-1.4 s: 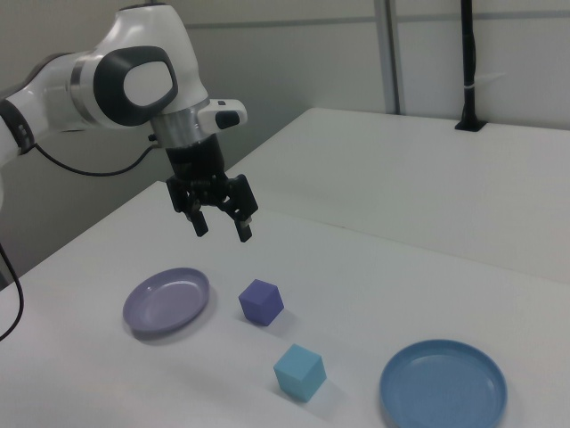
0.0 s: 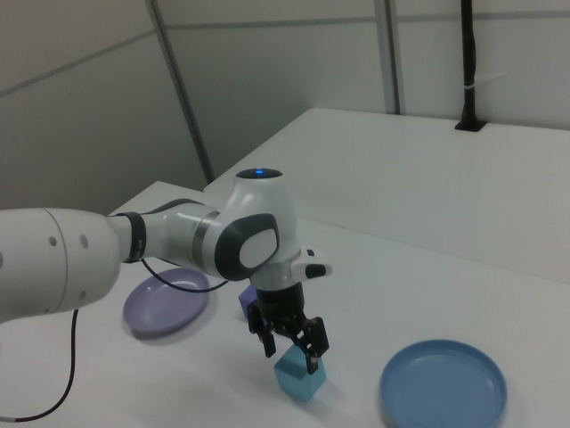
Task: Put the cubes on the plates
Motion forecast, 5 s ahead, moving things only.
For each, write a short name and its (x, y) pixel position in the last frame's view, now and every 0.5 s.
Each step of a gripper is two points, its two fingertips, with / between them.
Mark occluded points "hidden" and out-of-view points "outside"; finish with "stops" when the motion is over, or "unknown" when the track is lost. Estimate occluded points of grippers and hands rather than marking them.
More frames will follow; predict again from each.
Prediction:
light blue cube: (299, 373) (312, 357) (326, 342) (358, 350) (403, 376) (424, 387) stops
purple cube: (261, 302) (261, 302) (261, 302) (261, 302) (261, 302) (261, 302) (261, 302) (261, 302) (261, 302) (245, 299) (209, 290)
gripper: (312, 371)/(273, 356) (317, 379)/(279, 365) (324, 386)/(297, 377) (399, 334)/(367, 324) (440, 396)/(407, 381) (451, 385)/(403, 365) (377, 305)/(337, 294) (299, 278)/(267, 269) (264, 299)/(234, 291) (274, 316)/(249, 306) (253, 285)/(235, 278)

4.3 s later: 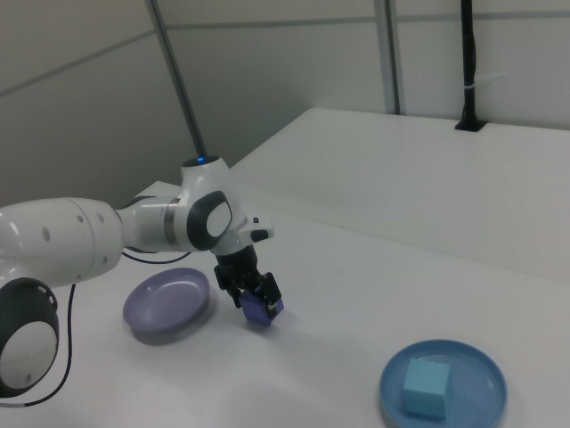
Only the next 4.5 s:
purple cube: (261, 302) (224, 294) (188, 286) (161, 284) (167, 306) stops
gripper: (271, 317)/(242, 307) (268, 302)/(250, 295) (214, 276)/(196, 269) (166, 293)/(149, 287) (168, 291)/(145, 284) (151, 250)/(124, 243) (163, 221)/(134, 215) (195, 217)/(163, 204) (199, 236)/(167, 222) (207, 245)/(175, 230)

